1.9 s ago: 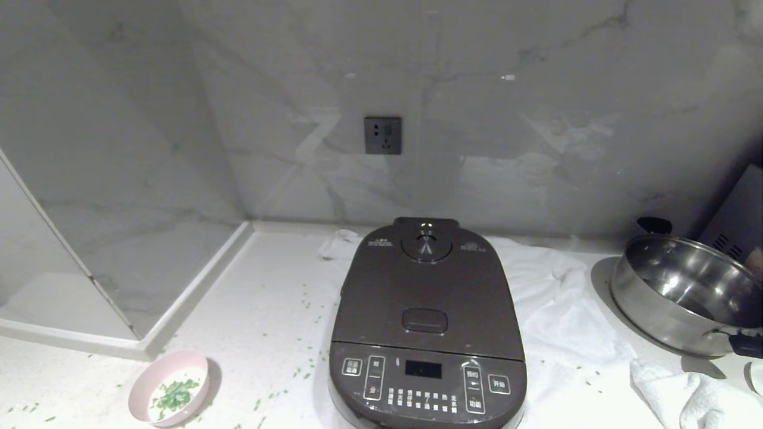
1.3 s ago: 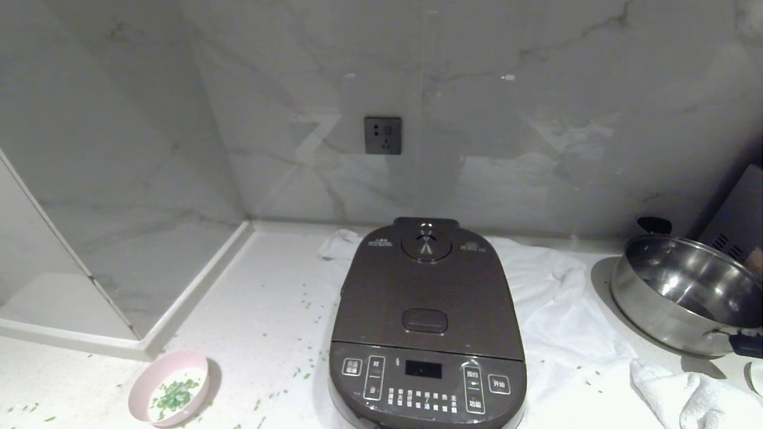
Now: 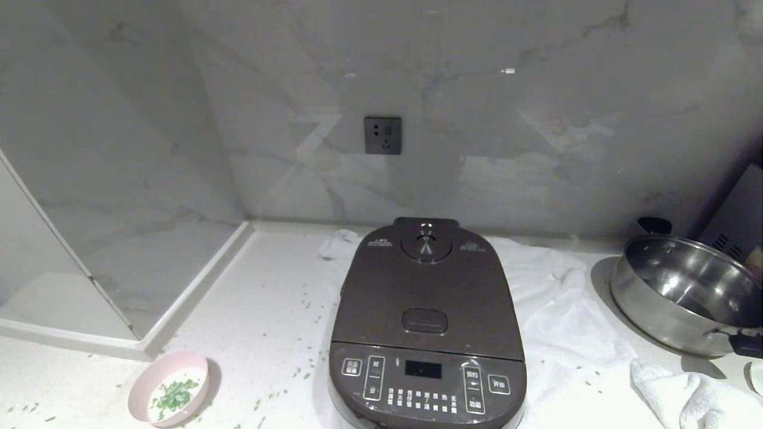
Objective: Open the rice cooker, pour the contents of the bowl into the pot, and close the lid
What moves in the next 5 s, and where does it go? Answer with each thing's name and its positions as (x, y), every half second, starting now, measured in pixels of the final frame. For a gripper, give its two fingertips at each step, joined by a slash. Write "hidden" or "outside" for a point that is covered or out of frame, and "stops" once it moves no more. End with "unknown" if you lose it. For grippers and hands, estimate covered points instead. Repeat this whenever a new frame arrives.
dark brown rice cooker lid: (427, 290) (427, 290) (427, 290) (427, 290) (427, 290) (427, 290) (427, 290) (427, 287) (426, 264) (430, 209) (434, 176)
robot's right gripper: outside outside (582, 243)/(582, 243) (453, 308)/(454, 308) (423, 320)/(424, 320) (432, 320)/(433, 320) (428, 326)/(429, 326) (431, 330)/(432, 330) (438, 289)/(439, 289) (472, 224)/(473, 224) (575, 188)/(576, 188)

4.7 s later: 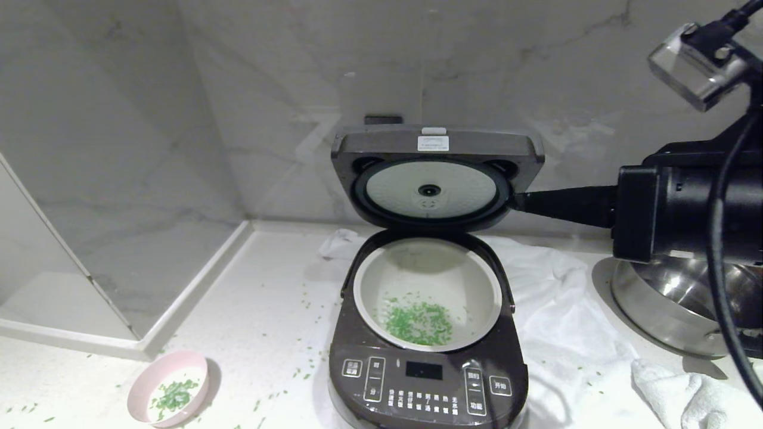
robot's right gripper: (510, 203)/(511, 203) (652, 188)/(653, 188) outside outside outside outside outside outside outside stops

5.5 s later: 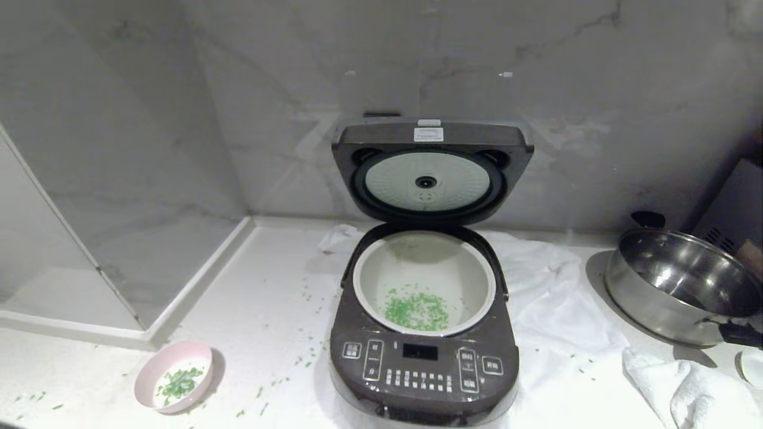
dark brown rice cooker lid: (430, 170) (423, 156) (436, 144) (588, 157) (739, 184) (742, 185) (732, 186) (722, 189) (739, 197) stops
pink bowl with chopped greens: (174, 378) (194, 343) (227, 308) (341, 284) (442, 278) (444, 278) (434, 281) (422, 285) (426, 292) stops
chrome faucet handle: hidden hidden hidden hidden (157, 245) (161, 244) (150, 246) (138, 249) (129, 254) stops
robot's left gripper: outside outside outside outside outside outside outside outside outside outside (11, 399)/(14, 399)

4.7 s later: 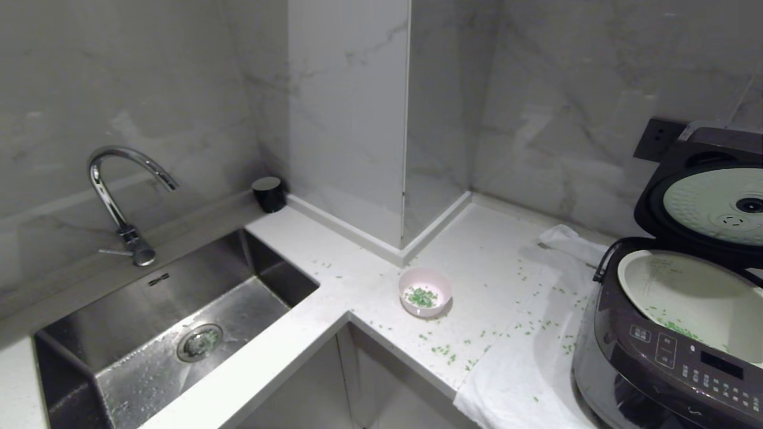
robot's left gripper: outside (31, 349)/(34, 348) (97, 259)/(99, 258) (88, 266)/(120, 251) (87, 264)/(133, 241) (79, 272)/(127, 246) (83, 267)/(129, 238) (86, 266)/(119, 244) (97, 255)/(101, 252) stops

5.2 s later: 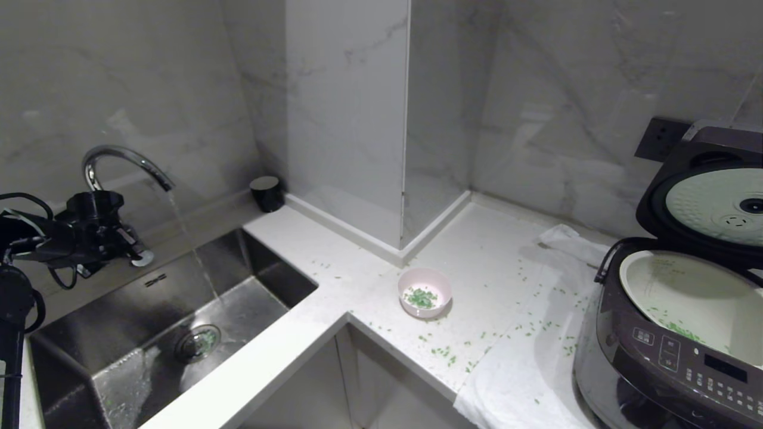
robot's left gripper: (96, 259)/(100, 256) (95, 259)/(99, 256) (84, 263)/(108, 247) (88, 279)/(128, 252) (132, 300)/(184, 275) (216, 274)/(268, 260) (318, 240)/(366, 234) (374, 262)/(422, 263) (384, 274)/(430, 280) (383, 285)/(427, 292) (396, 295)/(415, 299)

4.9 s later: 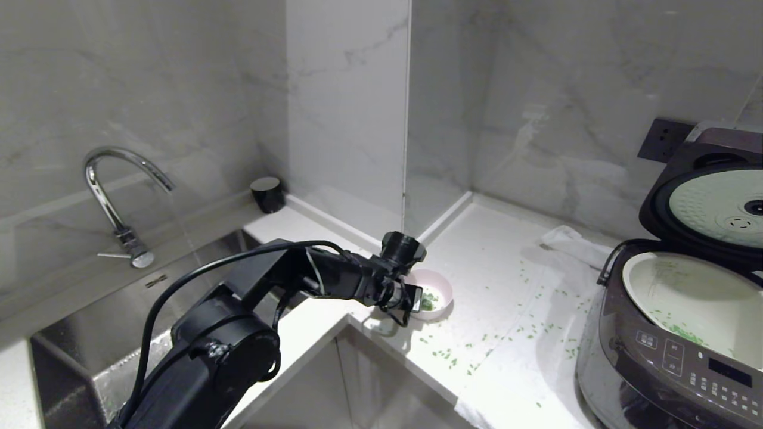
pink bowl with chopped greens: (426, 294) (430, 306) (417, 311) (381, 300) (298, 275) (238, 261) (205, 260) (182, 259) (186, 255) stops
robot's left gripper: (393, 295)/(416, 299) (409, 298)/(412, 298) (395, 299)/(398, 300) (358, 293)/(361, 293) (269, 282)/(272, 281) (213, 263)/(215, 262) (178, 269)/(181, 268) (155, 267)/(157, 265) (160, 265)/(162, 263) (167, 270)/(169, 268) (166, 266)/(169, 264)

